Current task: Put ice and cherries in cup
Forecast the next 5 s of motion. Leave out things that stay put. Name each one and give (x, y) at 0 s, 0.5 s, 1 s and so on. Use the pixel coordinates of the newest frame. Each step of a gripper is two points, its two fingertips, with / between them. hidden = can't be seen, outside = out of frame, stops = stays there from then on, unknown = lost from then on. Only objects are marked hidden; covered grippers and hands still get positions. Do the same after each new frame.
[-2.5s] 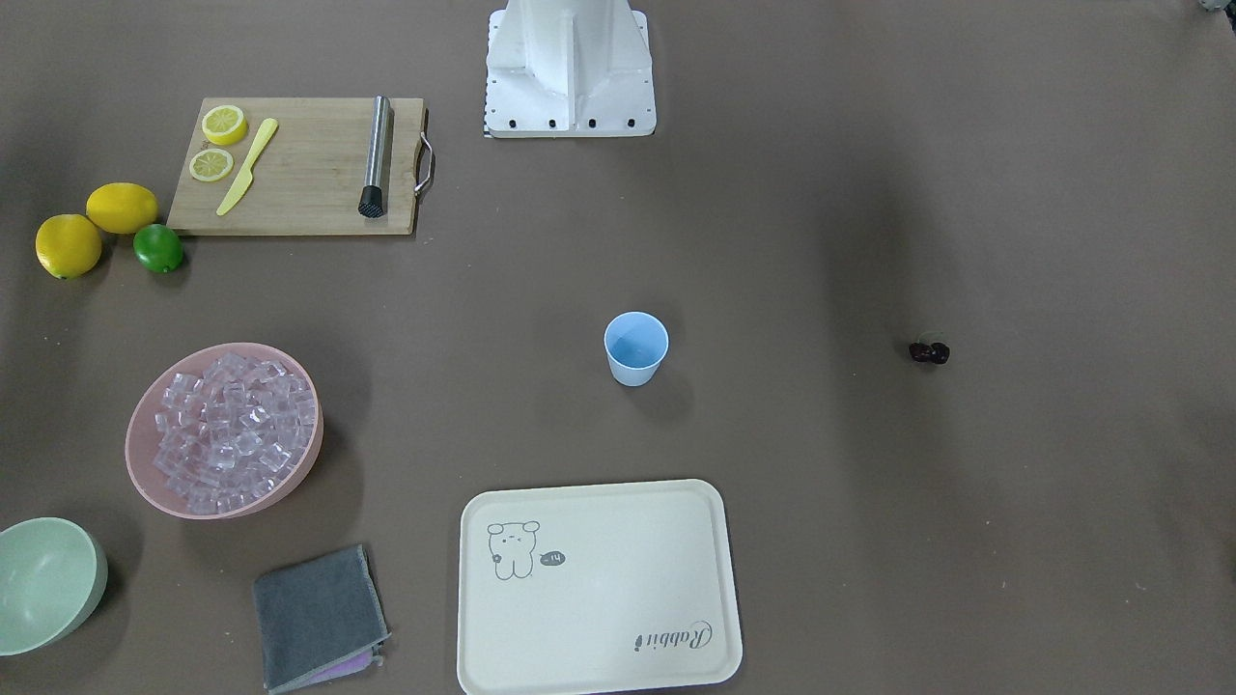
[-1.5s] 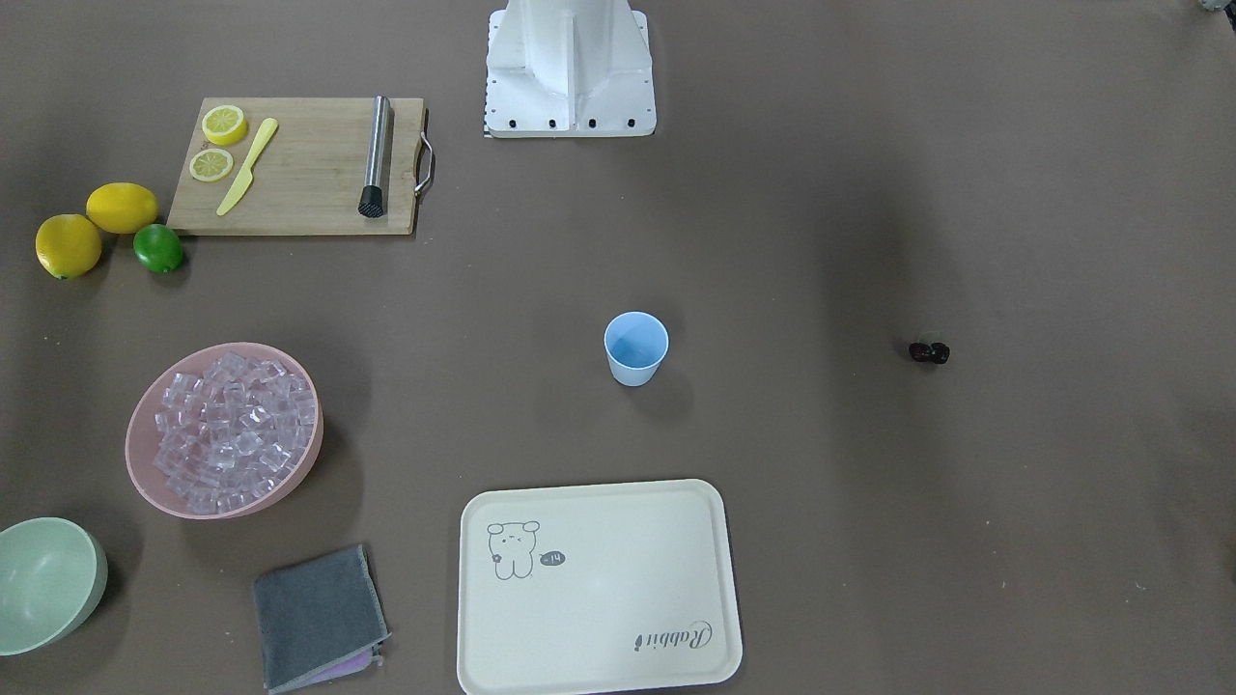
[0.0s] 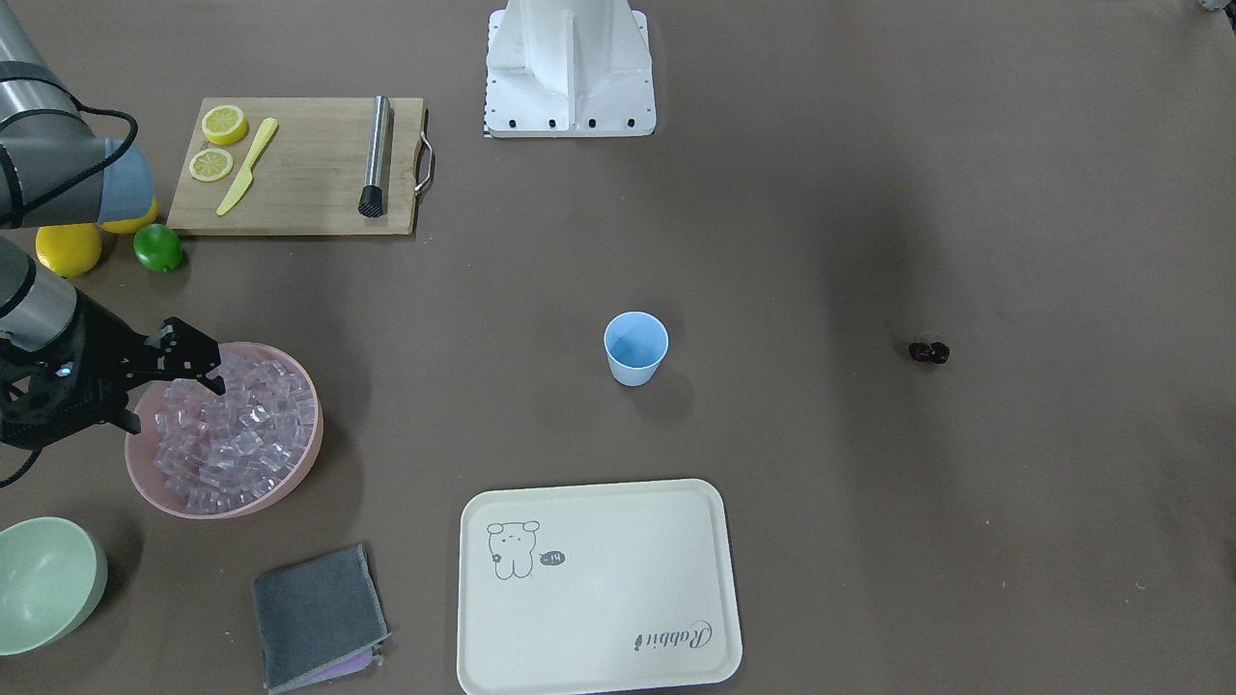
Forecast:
robot's right gripper: (220, 396)/(140, 433) (269, 414)/(191, 448) (279, 420)/(201, 453) (273, 427)/(198, 458) (264, 434)/(208, 457) (251, 443)/(226, 453) (245, 445)/(227, 452) (247, 443)/(199, 462) (251, 439)/(171, 470) (256, 443)/(183, 472) (260, 445)/(188, 473)

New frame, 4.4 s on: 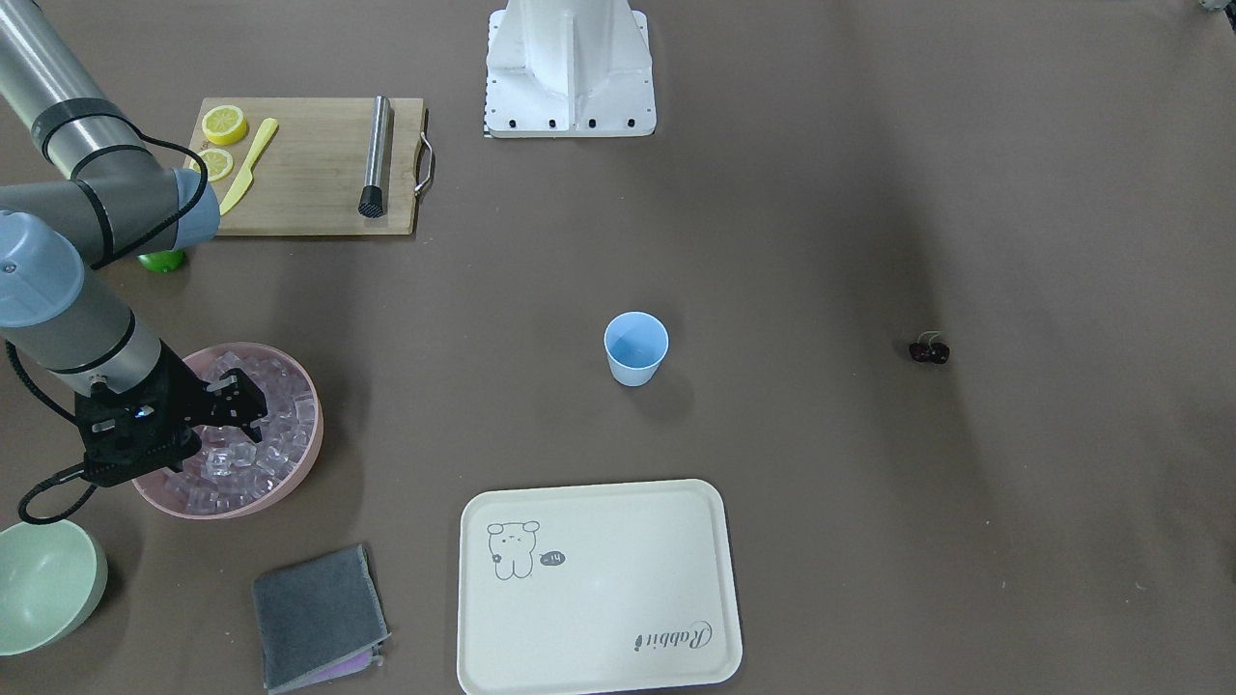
clear ice cube: (220, 461) (220, 461) (224, 460) (221, 459) (277, 443) (421, 403) (563, 348) (594, 336) (617, 329) (633, 330) (641, 341)
robot's left gripper: outside outside outside outside outside outside outside/(1230, 354) outside/(1208, 358) stops
robot's right gripper: (255, 443)/(181, 471) (260, 445)/(188, 473) (257, 448)/(195, 473) (244, 456)/(208, 470) (239, 452)/(200, 467) (390, 417)/(353, 429) (603, 333)/(567, 343) (648, 316)/(613, 325) (646, 322)/(613, 330) (646, 325)/(613, 333) (665, 316)/(597, 331)

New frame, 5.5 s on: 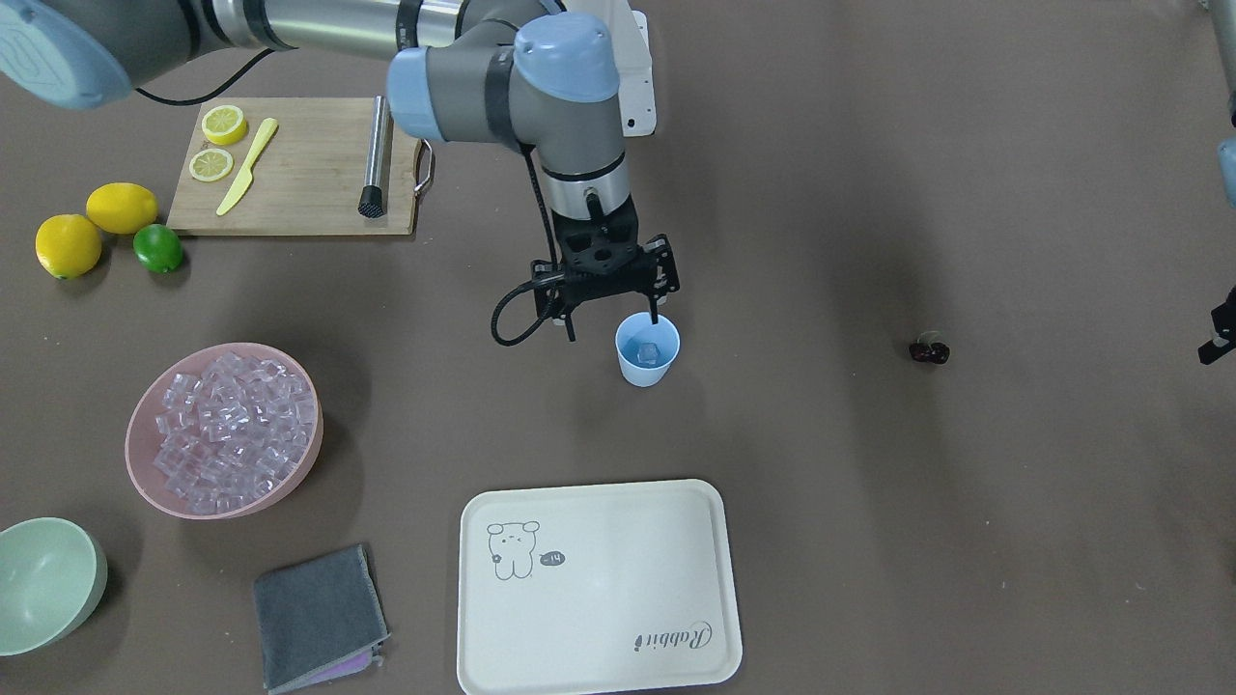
clear ice cube: (236, 415) hidden hidden (236, 415) (236, 415) (236, 416) (236, 417) (312, 397) (427, 366) (552, 337) (643, 320)
robot's left gripper: outside/(1207, 359) outside/(1206, 356) outside/(1206, 356) outside/(1206, 356) outside/(1206, 356) outside/(1206, 357) outside/(1206, 354) outside/(1206, 353) outside/(1200, 356) (1203, 396)/(1129, 363) (1171, 398)/(1099, 363)
robot's right gripper: (596, 345)/(519, 363) (357, 408)/(278, 440) (266, 413)/(189, 452) (264, 403)/(195, 442) (266, 404)/(205, 438) (256, 410)/(213, 434) (249, 416)/(223, 430) (259, 409)/(238, 421) (391, 379)/(369, 389) (591, 327)/(569, 334) (656, 325)/(635, 330)

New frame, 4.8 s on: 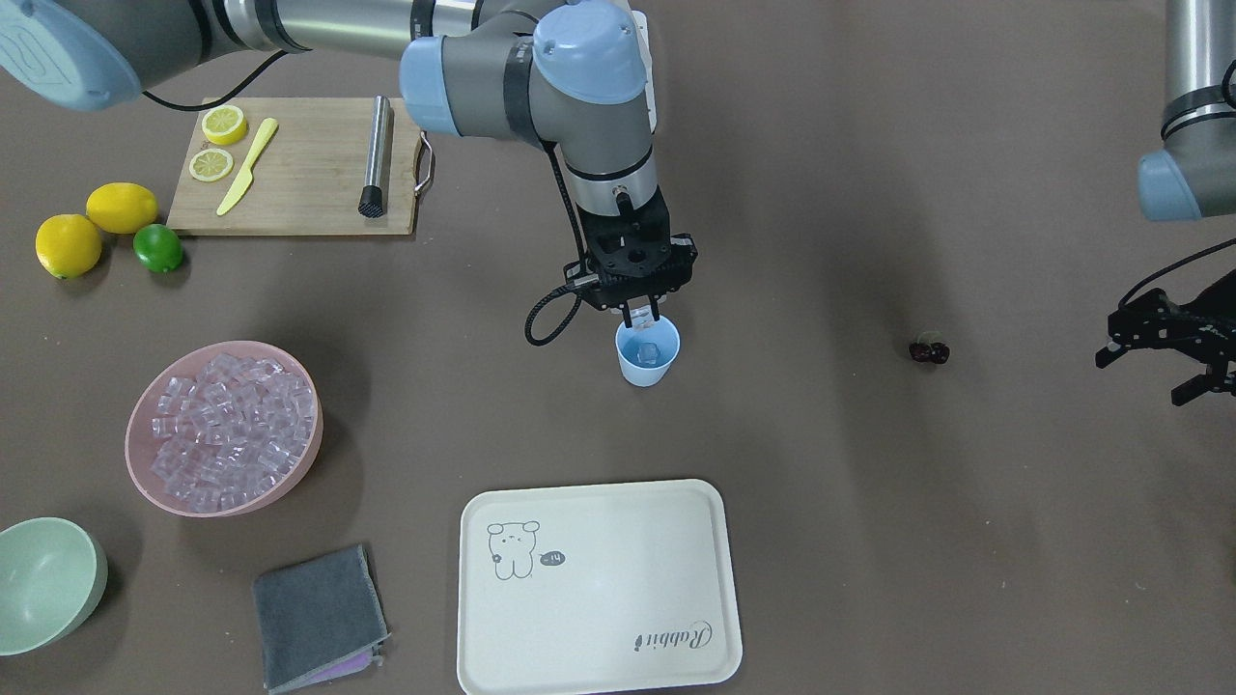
clear ice cube: (641, 319) (646, 323) (648, 329) (646, 339) (643, 348) stops
pair of dark cherries: (929, 351) (929, 351) (929, 351) (929, 351) (929, 351) (929, 351) (929, 351) (930, 351) (932, 348) (934, 346) (862, 347)
robot's left gripper: (1175, 398)/(1103, 363) (1168, 398)/(1097, 362) (1166, 393)/(1095, 357) (1161, 390)/(1090, 354) (1084, 354)/(1018, 322) (988, 346)/(926, 320) (960, 353)/(898, 331) (964, 363)/(902, 344) (953, 369)/(912, 357) (940, 363)/(919, 357) (866, 339)/(844, 334)
robot's right gripper: (652, 319)/(631, 325) (659, 325)/(638, 330) (658, 329)/(637, 333) (659, 330)/(630, 336) (643, 339)/(571, 355) (400, 345)/(321, 376) (153, 303)/(72, 342) (18, 257)/outside (9, 250)/outside stops

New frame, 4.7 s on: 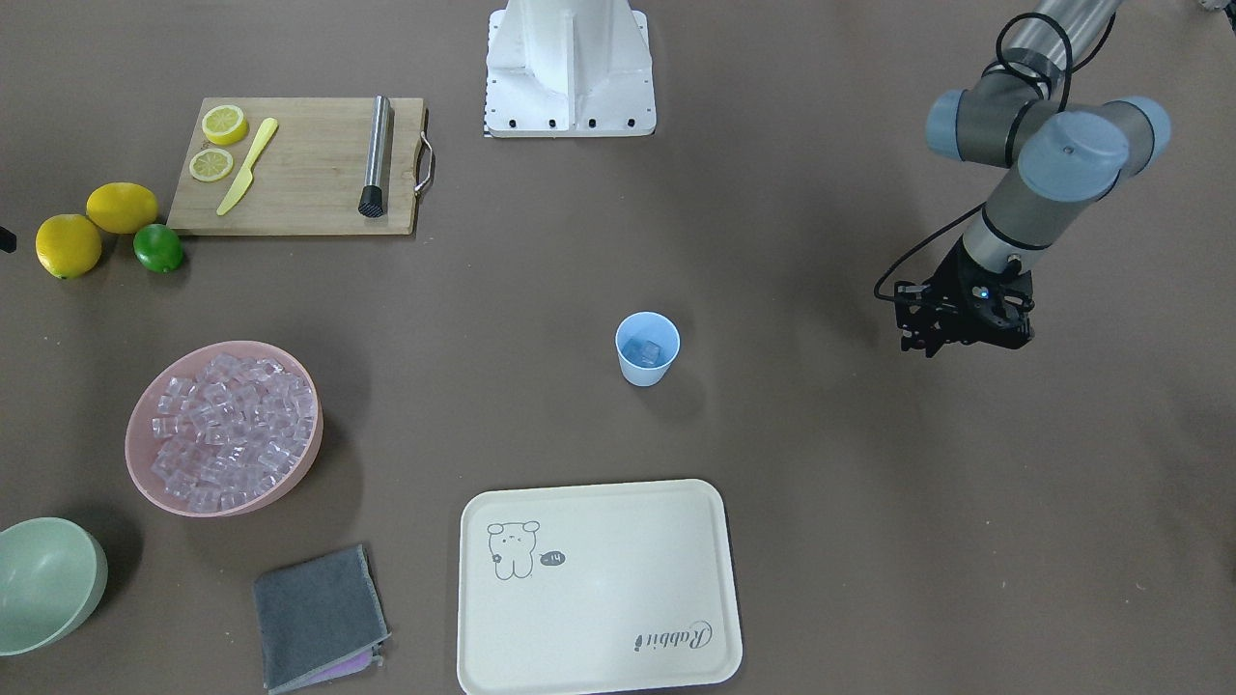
pair of dark cherries: (935, 346) (820, 347) (706, 349) (650, 351) stops
robot's left gripper: (931, 355)/(911, 350) (804, 333)/(781, 329) (679, 333)/(656, 331) (666, 354)/(644, 351) (659, 346)/(638, 344) (670, 348)/(626, 343) (784, 367)/(710, 360) (1145, 383)/(1060, 367) outside outside outside
robot's right gripper: (9, 252)/outside (7, 257)/outside (3, 253)/outside (0, 247)/outside outside outside outside outside outside outside outside

